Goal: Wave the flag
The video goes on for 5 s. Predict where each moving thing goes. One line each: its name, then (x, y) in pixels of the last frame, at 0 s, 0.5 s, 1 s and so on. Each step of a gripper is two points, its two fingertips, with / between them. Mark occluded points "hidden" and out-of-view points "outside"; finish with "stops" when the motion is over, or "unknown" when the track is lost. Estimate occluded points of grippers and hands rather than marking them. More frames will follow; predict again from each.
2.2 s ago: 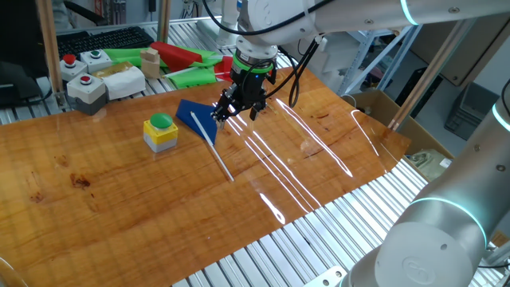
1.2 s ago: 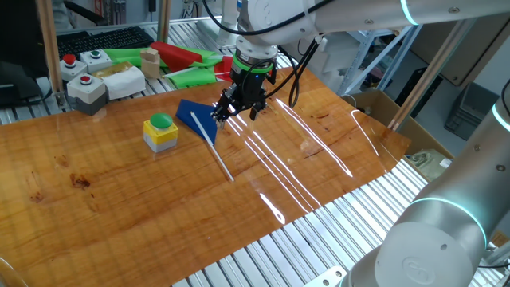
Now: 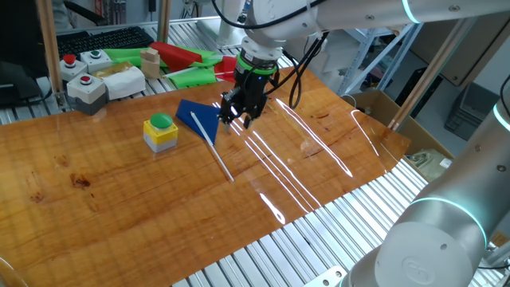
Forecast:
gripper: (222, 131)/(247, 126) (228, 134)/(238, 132) (230, 137)/(230, 137) (223, 144)/(224, 144) (217, 151)/(228, 149) (214, 156)/(226, 154) (213, 161)/(225, 159) (215, 164)/(227, 162) (215, 166)/(227, 163) stops

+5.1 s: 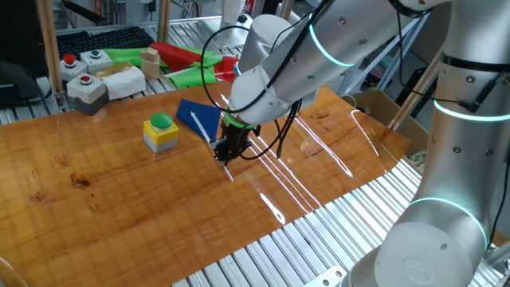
blue flag on white stick: (202, 129) (204, 129) (204, 126) (207, 122) (211, 116) (220, 112) (220, 107) (219, 103) (216, 102) (207, 107) (201, 114)
gripper: (219, 166)/(225, 165) (221, 165)/(222, 165) (221, 160)/(222, 159) (222, 151)/(223, 151) (227, 138)/(228, 138) (236, 127)/(237, 126) (238, 119)/(239, 119) (239, 114)/(240, 114) (233, 115)/(234, 114) (216, 121)/(217, 121) (208, 123)/(209, 123)

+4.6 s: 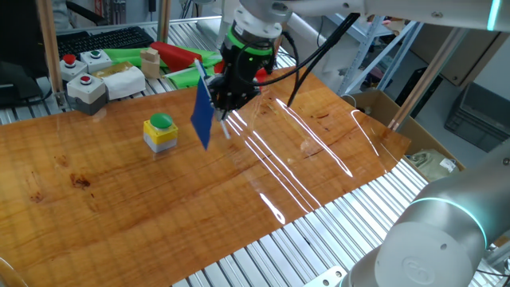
blue flag on white stick: (206, 108) (200, 116) (210, 104) (225, 97) (233, 94) (230, 96) (223, 101) (214, 108) (207, 113) (209, 110) (211, 107)
gripper: (213, 122)/(214, 122) (208, 122)/(209, 122) (227, 111)/(228, 111) (248, 105)/(249, 104) (264, 98)/(265, 98) (260, 102)/(261, 102) (247, 106)/(248, 106) (230, 113)/(231, 113) (216, 120)/(217, 120) (223, 117)/(224, 117) (235, 114)/(236, 114)

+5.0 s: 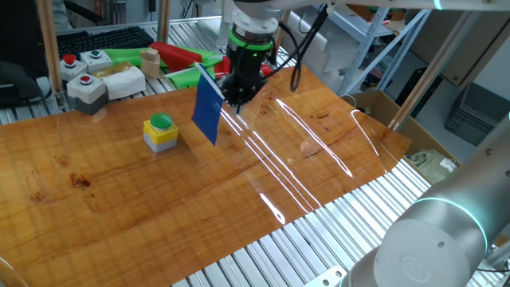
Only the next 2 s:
blue flag on white stick: (211, 107) (216, 112) (220, 116) (219, 120) (222, 138)
gripper: (232, 115)/(233, 114) (242, 115)/(243, 115) (248, 123)/(249, 122) (246, 127)/(247, 126) (244, 131)/(246, 130)

